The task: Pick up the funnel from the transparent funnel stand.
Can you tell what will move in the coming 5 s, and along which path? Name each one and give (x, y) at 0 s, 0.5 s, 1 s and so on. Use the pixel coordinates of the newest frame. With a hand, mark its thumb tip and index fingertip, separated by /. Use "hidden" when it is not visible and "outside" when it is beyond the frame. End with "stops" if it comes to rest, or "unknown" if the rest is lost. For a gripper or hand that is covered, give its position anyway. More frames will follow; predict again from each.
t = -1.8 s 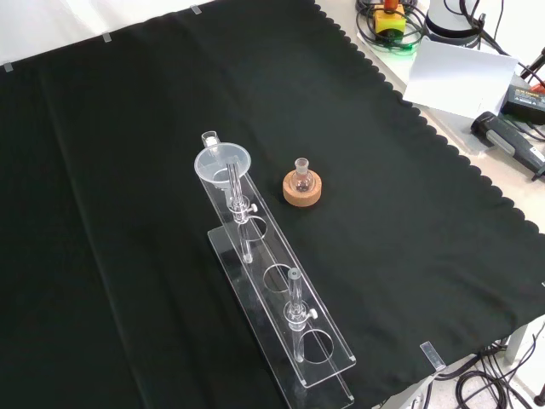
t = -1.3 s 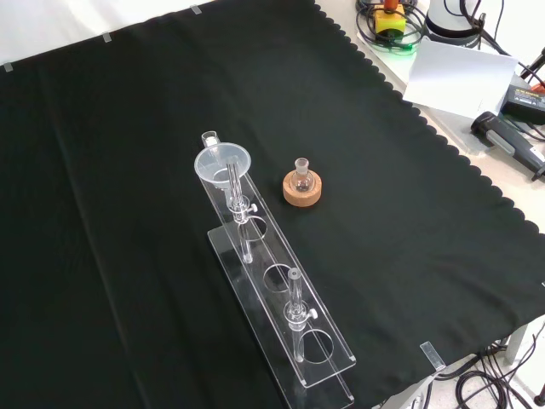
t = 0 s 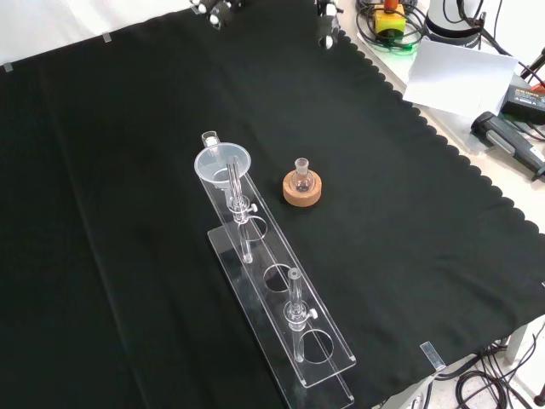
white five-fingered robot hand: (326, 47)/(218, 26) (312, 78)/(206, 61) (298, 108)/(193, 95) (284, 139)/(181, 130) (281, 152)/(181, 146) (279, 164)/(182, 159) (280, 171)/(182, 166) (276, 173)/(178, 168) (274, 171)/(178, 171) (274, 173)/(178, 174) (272, 176)/(177, 176)

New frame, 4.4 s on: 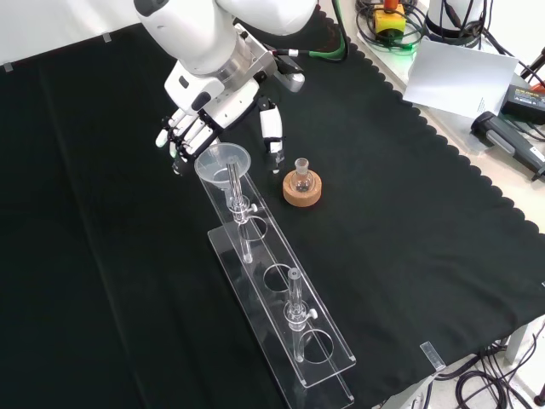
translucent plastic funnel: (223, 169) (223, 169) (223, 169) (223, 169) (223, 169) (223, 169) (224, 167) (225, 164) (225, 157) (223, 140) (221, 120)
white five-fingered robot hand: (274, 172)/(179, 174) (272, 176)/(177, 176) (270, 176)/(178, 176) (267, 176)/(179, 176) (262, 176)/(180, 173) (259, 177)/(182, 175) (260, 176)/(184, 172) (260, 174)/(185, 169) (261, 168)/(184, 161) (260, 151)/(181, 142) (260, 132)/(178, 120)

